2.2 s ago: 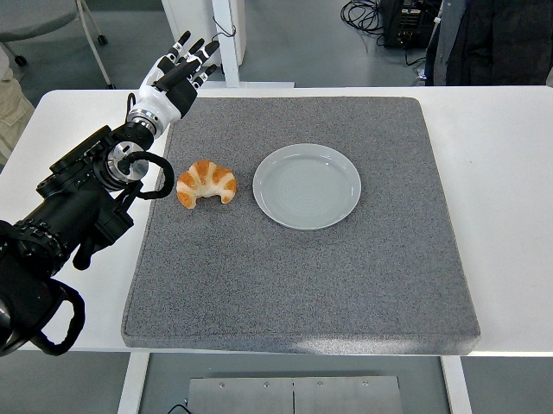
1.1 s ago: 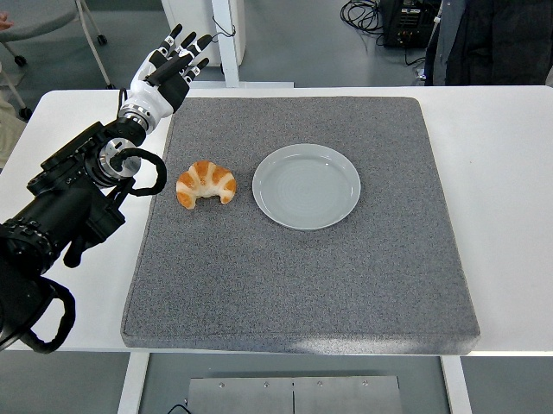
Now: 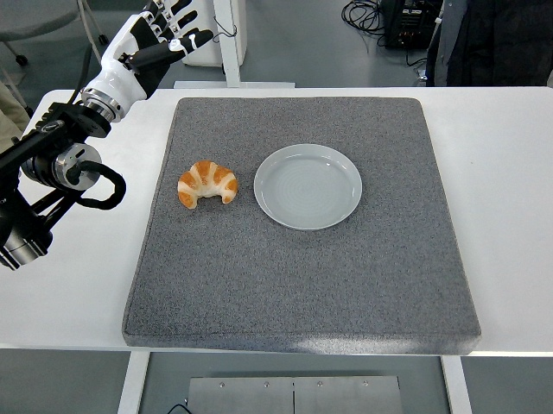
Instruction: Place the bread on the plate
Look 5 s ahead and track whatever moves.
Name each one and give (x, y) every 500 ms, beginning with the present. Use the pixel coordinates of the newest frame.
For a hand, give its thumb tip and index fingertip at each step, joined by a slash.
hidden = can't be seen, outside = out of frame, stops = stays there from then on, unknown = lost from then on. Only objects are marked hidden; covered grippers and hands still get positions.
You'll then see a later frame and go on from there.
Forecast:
croissant: (206, 183) (206, 183) (206, 183) (206, 183) (206, 183) (206, 183) (206, 183) (211, 179) (207, 158) (189, 102) (203, 66)
white and black robot hand: (212, 34)/(173, 0) (245, 99)/(214, 28) (232, 150)/(217, 72) (209, 196)/(211, 119) (201, 199)/(205, 127) (209, 203)/(214, 132) (217, 199)/(223, 134) (225, 192)/(231, 150) (222, 169)/(229, 139) (206, 116)/(216, 83) (219, 84)/(233, 49)

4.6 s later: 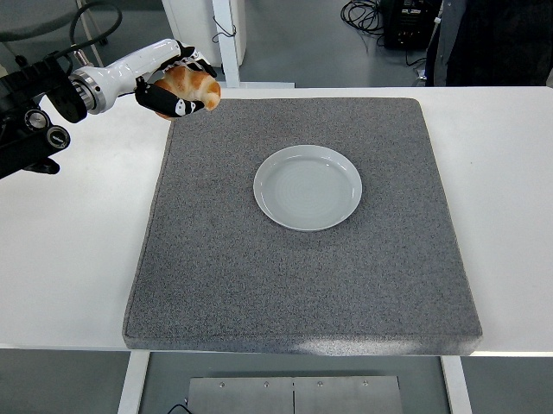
croissant: (186, 90) (207, 61) (256, 44) (305, 78) (337, 115) (330, 143) (316, 168) (312, 186) (304, 194) (303, 192) (302, 188)
white and black robot hand: (203, 105)/(213, 72) (224, 79)/(238, 45) (271, 66)/(292, 29) (317, 99)/(343, 65) (346, 135)/(375, 105) (339, 160)/(365, 134) (323, 183)/(347, 160) (320, 200)/(343, 178) (313, 207)/(335, 186) (309, 209)/(339, 174) (297, 199)/(347, 141)

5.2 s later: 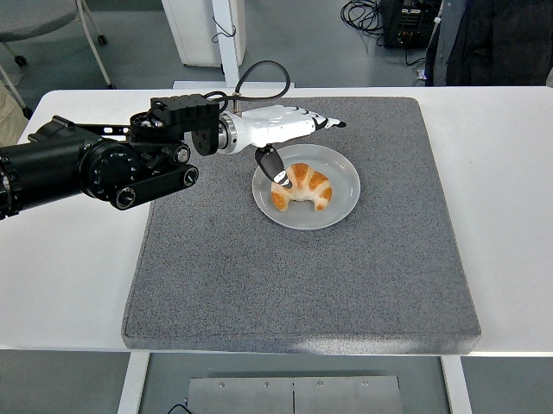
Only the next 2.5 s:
white and black robot hand: (290, 185)/(346, 125) (291, 121)/(331, 37) (300, 80)/(304, 0) (269, 52)/(244, 0) (250, 40)/(215, 7) (239, 44)/(203, 18)

